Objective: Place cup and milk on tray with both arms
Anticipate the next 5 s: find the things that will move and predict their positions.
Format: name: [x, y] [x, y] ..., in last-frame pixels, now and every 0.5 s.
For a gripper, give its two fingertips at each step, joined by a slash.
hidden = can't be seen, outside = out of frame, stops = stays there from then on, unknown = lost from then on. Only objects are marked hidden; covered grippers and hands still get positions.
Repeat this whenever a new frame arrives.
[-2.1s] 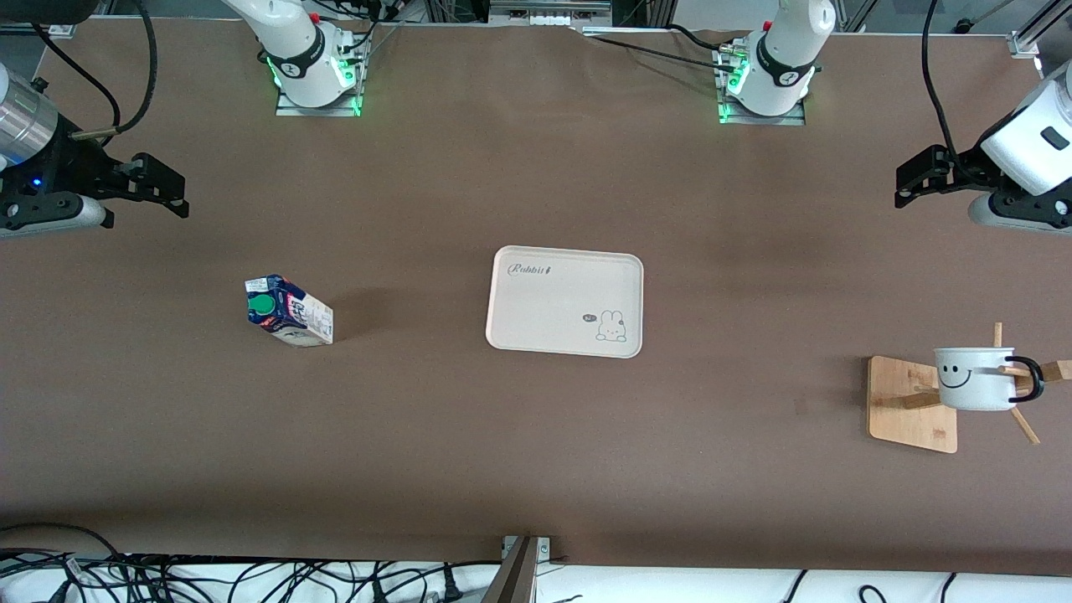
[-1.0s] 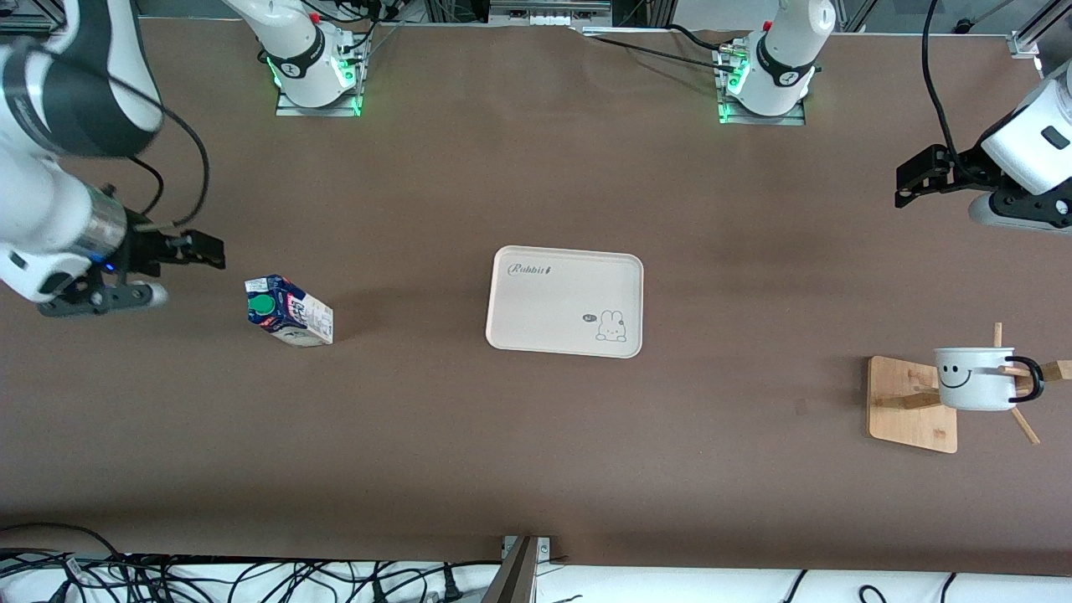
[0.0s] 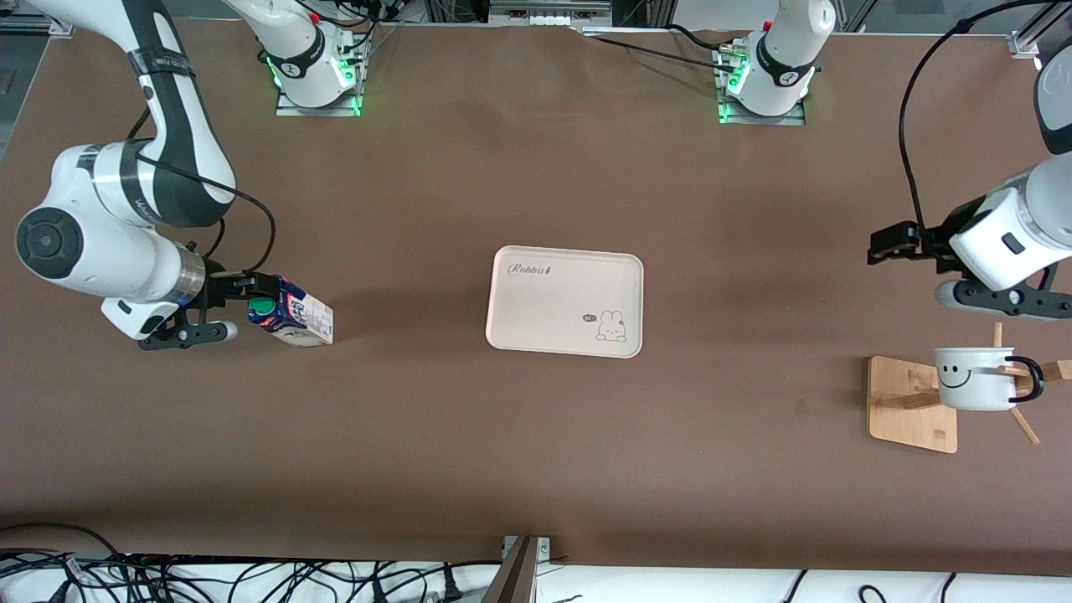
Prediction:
blue and white milk carton: [290, 312] [290, 312] [292, 312] [297, 313] [345, 307] [465, 291] [517, 291] stops
white smiley mug: [982, 379] [982, 379] [982, 379] [982, 379] [982, 381] [983, 389] [983, 390] [984, 391] [985, 392] [965, 369] [925, 319]
robot's left gripper: [872, 257]/[935, 266] [896, 296]/[955, 282] [920, 306]/[968, 288] [924, 327]/[963, 309] [930, 368]/[965, 355] [937, 377]/[963, 369] [946, 376]/[953, 374] [944, 373]/[951, 371] [942, 367]/[944, 366] [926, 347]/[929, 346] [903, 278]/[906, 278]
robot's right gripper: [223, 302]/[273, 296] [245, 303]/[289, 297] [263, 301]/[288, 298] [268, 302]/[292, 299] [304, 292]/[329, 290] [440, 272]/[464, 272] [505, 272]/[528, 274] [498, 278]/[536, 282] [435, 275]/[490, 283] [246, 256]/[307, 252] [129, 208]/[190, 201]

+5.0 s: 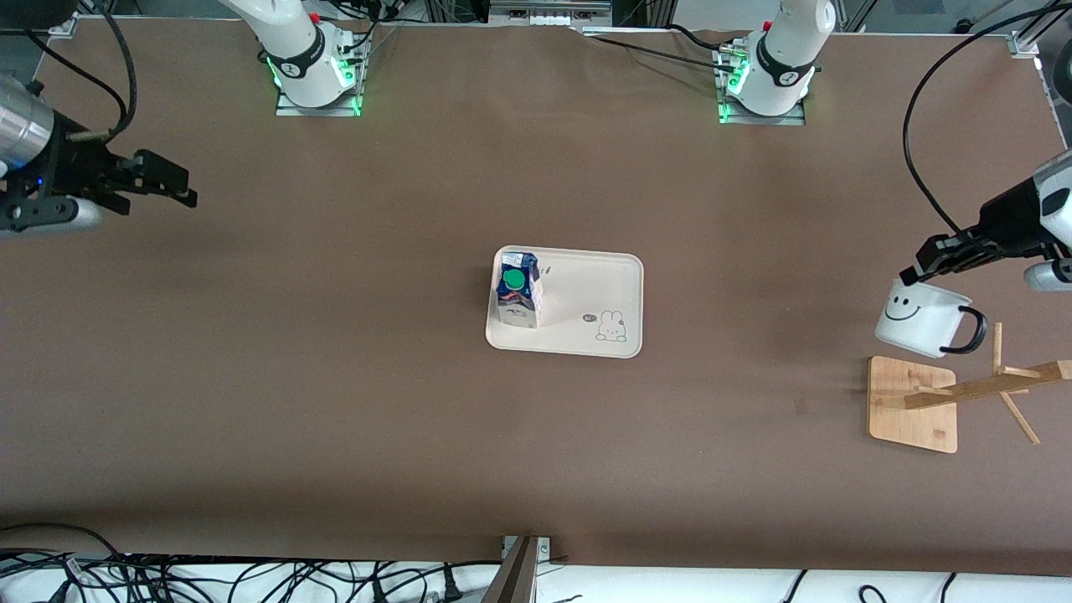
white smiley mug: [926, 320] [835, 271] [708, 265] hidden hidden hidden hidden [621, 288] stops
robot's left gripper: [904, 279]/[906, 279] [829, 216]/[832, 217] [705, 231]/[708, 232] [617, 256]/[620, 256] [598, 265]/[601, 264] [590, 273]/[614, 267] [592, 280]/[641, 272] [708, 257]/[767, 245] [844, 219]/[914, 223] [885, 202]/[956, 202] [882, 199]/[954, 203]

